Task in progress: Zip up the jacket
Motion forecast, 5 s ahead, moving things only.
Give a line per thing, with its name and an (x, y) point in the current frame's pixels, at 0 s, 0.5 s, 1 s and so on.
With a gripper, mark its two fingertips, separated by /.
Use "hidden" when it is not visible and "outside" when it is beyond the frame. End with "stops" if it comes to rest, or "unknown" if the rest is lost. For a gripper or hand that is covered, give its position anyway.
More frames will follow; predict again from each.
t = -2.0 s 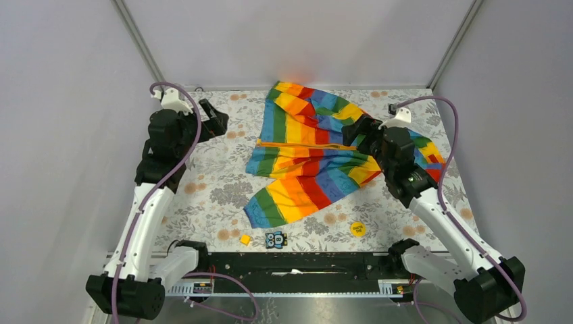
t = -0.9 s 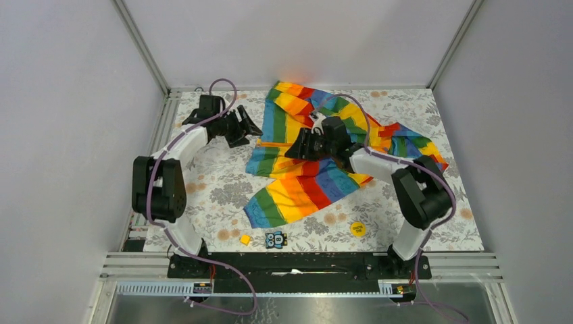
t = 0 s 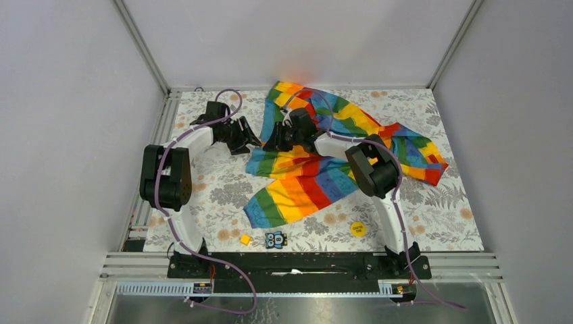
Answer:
robot's left gripper: (250, 151)/(260, 144) (252, 155)/(260, 149) (258, 152)/(261, 149) (256, 150)/(260, 147) (255, 148)/(259, 144) (256, 147)/(259, 144) stops
robot's right gripper: (264, 149)/(266, 149) (265, 161)/(267, 161) (265, 162)/(266, 162) (264, 163)/(265, 164) (264, 164)/(264, 164) (263, 164)/(264, 164) (263, 164)/(264, 164) (263, 164)/(264, 164) (263, 164)/(264, 164) (262, 151)/(269, 151) (272, 136)/(282, 134)

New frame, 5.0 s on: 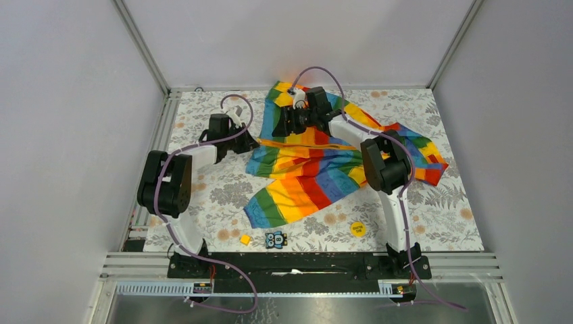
robot's left gripper: (259, 145)/(260, 145) (263, 142)/(263, 142) (262, 145)/(263, 145) (262, 145)/(262, 145) (260, 145)/(260, 145) (248, 142)/(255, 139) (254, 147)/(266, 144) (239, 152)/(250, 144) (242, 155)/(254, 146) (250, 150)/(258, 145) (259, 158)/(265, 154)
robot's right gripper: (272, 135)/(282, 133) (269, 140)/(274, 137) (266, 148)/(270, 145) (263, 145)/(264, 142) (264, 148)/(264, 148) (265, 147)/(265, 147) (266, 148)/(266, 148) (265, 138)/(265, 138) (282, 165)/(282, 165) (272, 162)/(272, 162) (273, 160)/(273, 160)

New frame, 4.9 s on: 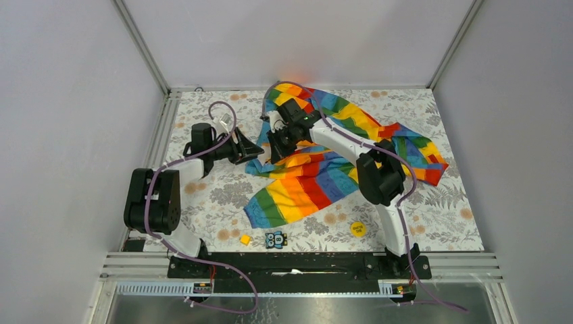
robot's left gripper: (258, 155)/(264, 150) (264, 159)/(269, 157) (262, 160)/(264, 160) (258, 159)/(261, 159) (258, 160)/(268, 159) (259, 161)/(266, 160) (264, 161)/(268, 161) (266, 161)/(266, 160) (263, 162)/(263, 162) (261, 168)/(261, 168) (262, 167)/(262, 167)
robot's right gripper: (273, 162)/(273, 162) (271, 157)/(271, 157) (271, 158)/(271, 158) (270, 161)/(270, 161) (270, 161)/(270, 161) (269, 161)/(269, 161) (270, 161)/(270, 161) (270, 159)/(270, 159) (268, 159)/(272, 156) (266, 138)/(277, 136) (273, 109)/(287, 106)

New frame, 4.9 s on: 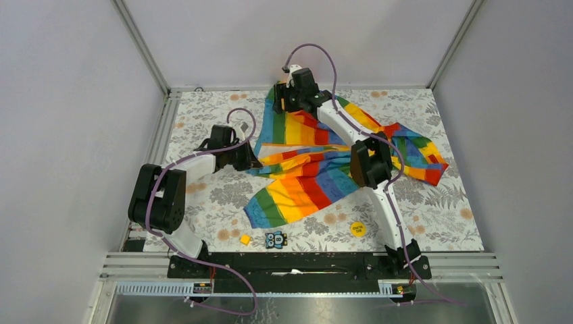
robot's left gripper: (262, 167)/(262, 167) (261, 171)/(262, 171) (261, 170)/(261, 170) (260, 170)/(261, 170) (260, 170)/(261, 169) (260, 152)/(261, 152) (265, 154)/(266, 154) (266, 157)/(266, 157) stops
robot's right gripper: (273, 109)/(287, 106) (263, 130)/(272, 125) (263, 139)/(269, 136) (263, 139)/(269, 135) (267, 136)/(267, 136) (276, 135)/(276, 135) (278, 135)/(278, 135) (273, 137)/(273, 137) (274, 143)/(274, 143) stops

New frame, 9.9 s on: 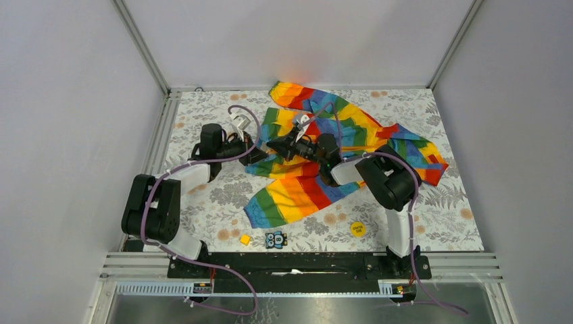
robot's left gripper: (269, 155)/(269, 155) (268, 154)/(268, 155) (268, 152)/(268, 152) (265, 151)/(270, 153) (250, 144)/(260, 144) (260, 148)/(266, 148) (262, 145)/(266, 144) (265, 143)/(265, 143) (265, 143)/(265, 143) stops
robot's right gripper: (267, 143)/(267, 143) (267, 142)/(267, 142) (264, 139)/(264, 139) (264, 139)/(264, 139) (264, 140)/(264, 140) (264, 140)/(264, 140) (264, 140)/(264, 140) (265, 139)/(265, 139) (267, 139)/(277, 137) (264, 151)/(273, 149) (262, 160)/(270, 162)

